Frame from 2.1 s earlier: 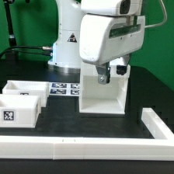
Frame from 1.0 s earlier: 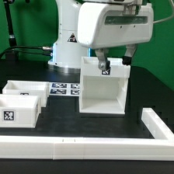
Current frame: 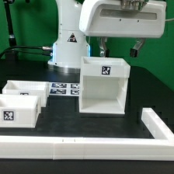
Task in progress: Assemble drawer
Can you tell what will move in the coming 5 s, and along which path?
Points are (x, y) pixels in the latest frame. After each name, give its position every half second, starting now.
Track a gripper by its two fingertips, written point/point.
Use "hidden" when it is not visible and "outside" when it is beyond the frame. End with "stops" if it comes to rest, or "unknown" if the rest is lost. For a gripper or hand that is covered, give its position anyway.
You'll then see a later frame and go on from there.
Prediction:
white drawer housing box: (104, 85) (104, 85) (106, 85) (105, 85) (102, 85) (102, 87) (104, 95) (104, 99) (104, 104) (109, 103) (115, 102)
robot gripper: (106, 57)/(132, 57) (110, 64)/(138, 65) (113, 68)/(137, 70) (118, 70)/(132, 71) (123, 70)/(126, 71) (123, 71)/(127, 72) (126, 76)/(130, 76) (127, 81)/(133, 81) (129, 85)/(135, 86) (130, 87)/(136, 88) (132, 87)/(137, 89)

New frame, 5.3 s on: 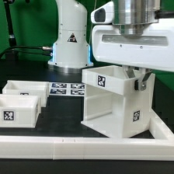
white drawer housing box: (119, 102) (125, 100) (130, 103) (134, 108) (136, 110) stops
robot gripper: (133, 88)/(138, 90) (132, 87)/(135, 90) (134, 90)/(136, 94) (137, 96)/(140, 100) (139, 99)/(142, 103) (139, 99)/(145, 106) (132, 89)/(149, 102) (123, 73)/(147, 82) (106, 69)/(135, 73) (83, 71)/(117, 72) (61, 73)/(98, 71)

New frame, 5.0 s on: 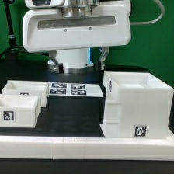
white drawer tray with knob: (14, 111) (14, 111) (14, 111) (14, 111) (14, 111) (14, 111) (16, 111) (17, 111) (19, 109) (30, 104) (36, 107)
robot gripper: (61, 73)/(98, 71) (49, 82)/(86, 80) (37, 90)/(73, 90) (29, 96)/(64, 97) (15, 107)/(49, 108) (22, 111)/(50, 112) (32, 112)/(47, 112) (39, 112)/(44, 113) (41, 111)/(47, 111) (50, 104)/(56, 104) (53, 105)/(58, 104)

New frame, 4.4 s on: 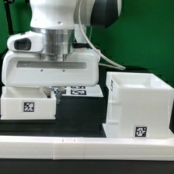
white drawer tray with knob: (29, 103) (34, 106) (44, 109) (54, 111) (61, 114) (72, 118) (78, 121) (85, 123) (92, 127) (93, 128) (93, 128)
robot gripper: (50, 104)/(55, 104) (52, 105)/(57, 104) (52, 106)/(57, 104) (52, 108)/(56, 103) (53, 111)/(56, 105) (60, 114)/(62, 108) (64, 117)/(66, 111) (71, 119)/(72, 113) (79, 123)/(80, 117) (80, 124)/(81, 118) (80, 123)/(81, 117)

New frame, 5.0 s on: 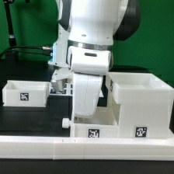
robot gripper: (80, 123)/(81, 117) (80, 123)/(81, 117) (80, 123)/(81, 117) (79, 124)/(80, 117) (78, 125)/(79, 118) (79, 125)/(79, 118) (79, 124)/(80, 118) (80, 124)/(80, 118) (80, 124)/(80, 118) (78, 124)/(78, 118) (78, 124)/(77, 117)

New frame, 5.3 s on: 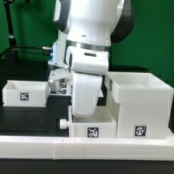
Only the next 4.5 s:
white drawer tray with knob: (92, 126) (93, 128) (97, 128) stops
robot gripper: (77, 123)/(77, 117) (78, 125)/(78, 119) (82, 125)/(81, 119) (82, 125)/(82, 118) (83, 125)/(82, 118) (83, 122)/(82, 114) (77, 113)/(77, 106) (47, 103)/(51, 96) (39, 116)/(43, 108) (45, 123)/(49, 115)

